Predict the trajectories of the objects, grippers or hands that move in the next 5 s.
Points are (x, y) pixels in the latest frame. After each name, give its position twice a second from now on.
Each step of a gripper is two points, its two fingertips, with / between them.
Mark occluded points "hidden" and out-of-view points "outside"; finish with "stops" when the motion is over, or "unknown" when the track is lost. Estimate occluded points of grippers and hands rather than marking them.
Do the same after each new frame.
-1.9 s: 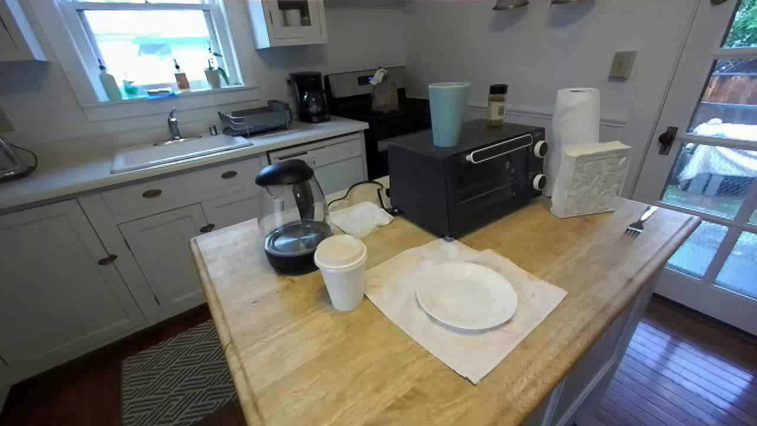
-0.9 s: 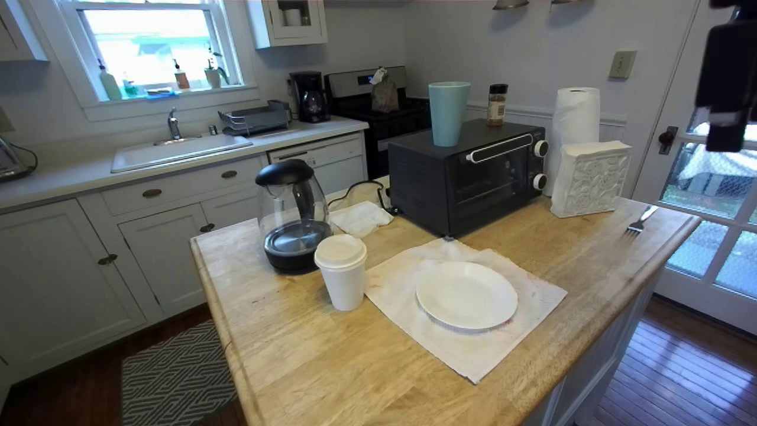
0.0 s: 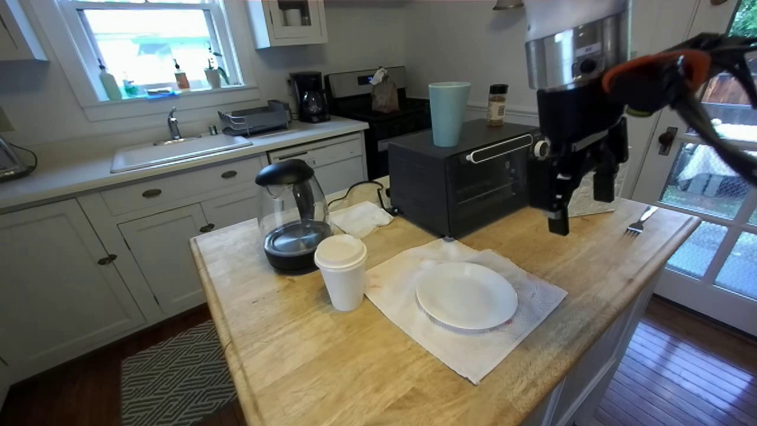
gripper: (602, 199)/(561, 229) (554, 234)/(509, 266) (554, 236)/(509, 267) (548, 245)/(505, 280) (515, 257)/(476, 298) (489, 266)/(455, 310) (476, 270)/(446, 314) (468, 272)/(440, 316) (465, 271)/(435, 315) (461, 273)/(432, 318) (464, 282)/(437, 327)

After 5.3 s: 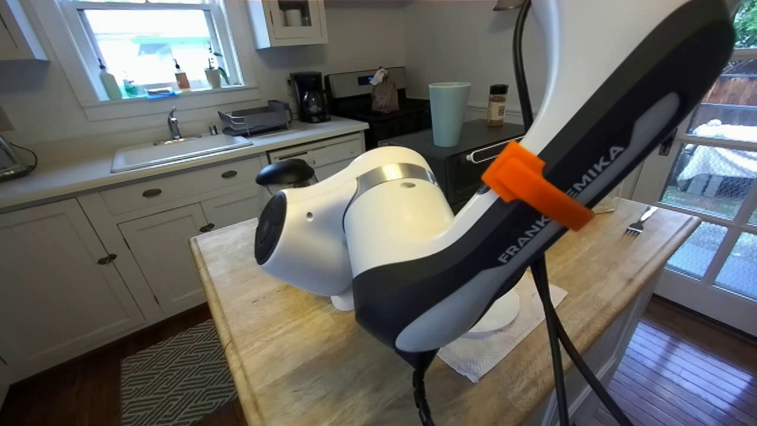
white plate: (468, 296) (474, 291) (478, 286) (479, 280) (479, 273) (479, 270) (482, 276) (485, 280) (487, 283) stops
stained white paper towel: (464, 303) (470, 298) (474, 294) (475, 292) (475, 290) (474, 289) (474, 291) stops
gripper: (464, 282)/(438, 325) (458, 295)/(445, 317) (454, 303)/(451, 308) (454, 298)/(452, 301) (452, 286)/(450, 289) (450, 276)/(448, 279) (459, 294)/(457, 296) (466, 289)/(456, 307) (466, 288)/(455, 306) (466, 270)/(444, 307) (459, 249)/(431, 290)

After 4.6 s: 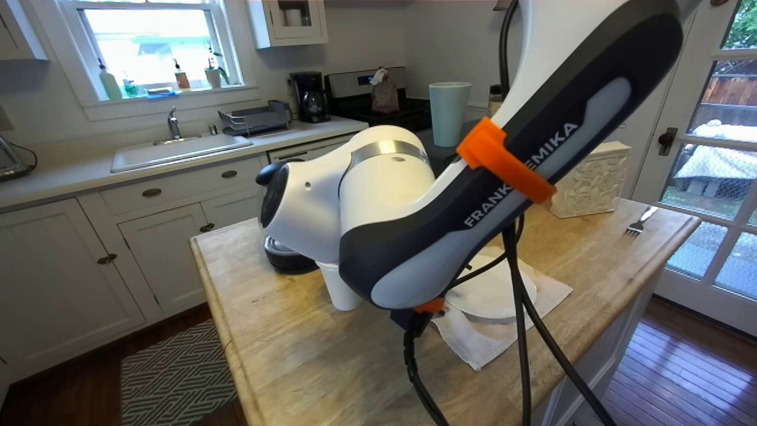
white plate: (487, 285) (487, 285) (488, 285) (489, 284) (492, 282) (498, 274) (497, 270) (496, 268) (497, 267) (509, 261) (527, 256)
gripper: (465, 267)/(441, 307) (461, 246)/(432, 286) (467, 250)/(437, 288) (465, 258)/(436, 293) (464, 274)/(448, 293) (459, 282)/(455, 286) (462, 275)/(459, 278) (461, 268)/(460, 269) (461, 269)/(460, 270) (474, 260)/(473, 262) (493, 257)/(492, 259)

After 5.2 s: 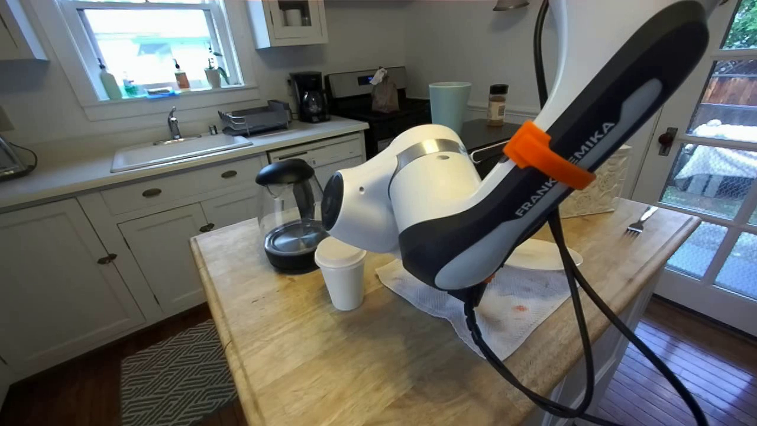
white plate: (533, 254) (540, 258) (530, 267) (518, 281) (509, 289) (504, 290) (507, 275) hidden hidden hidden hidden
stained white paper towel: (480, 293) (480, 294) (474, 297) (459, 308) (446, 313) (438, 315) stops
white lidded paper cup: (343, 271) (343, 271) (343, 271) (341, 271) (332, 274) (324, 275) stops
gripper: (499, 259)/(498, 261) (509, 261)/(508, 263) (500, 265)/(499, 267) (487, 278)/(485, 280) (476, 287)/(475, 289) (467, 294)/(466, 296) (475, 271)/(474, 273) (490, 250)/(489, 252) (519, 256)/(518, 259) (530, 263)/(529, 264) (530, 270)/(529, 272)

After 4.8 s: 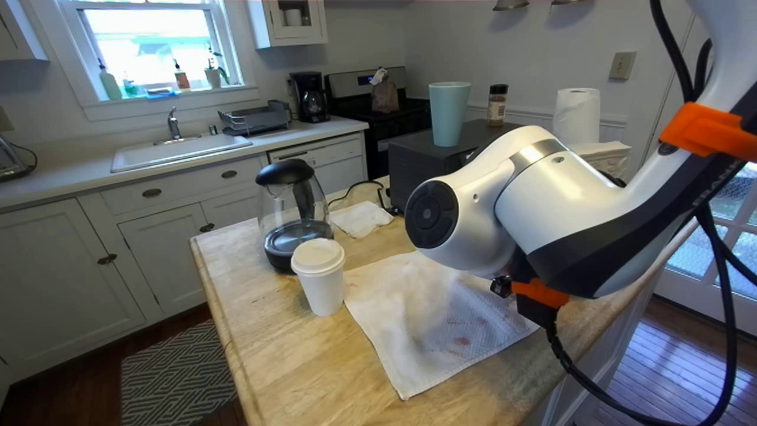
gripper: (529, 267)/(528, 269) (530, 270)/(529, 272) (535, 262)/(522, 284) (532, 251)/(506, 290) (514, 222)/(476, 254) (512, 214)/(472, 245) (512, 150)/(463, 170) (514, 103)/(463, 109) (504, 95)/(454, 97) (509, 67)/(461, 64) (519, 58)/(472, 57)

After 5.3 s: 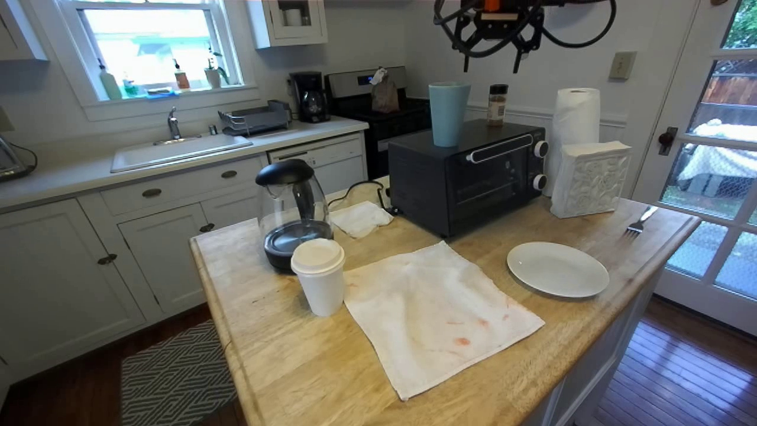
light blue plastic cup: (448, 112) (448, 112) (448, 112) (449, 113) (452, 113) (453, 108) (472, 105) (490, 127) (496, 161) (490, 192) (485, 220)
gripper: (514, 70)/(469, 69) (506, 81)/(462, 80) (500, 86)/(458, 85) (485, 102)/(464, 101) (474, 104)/(472, 104) (474, 98)/(472, 98) (497, 89)/(494, 89) (518, 113)/(515, 113) (523, 150)/(520, 150) (514, 181)/(511, 181) (508, 209)/(505, 209)

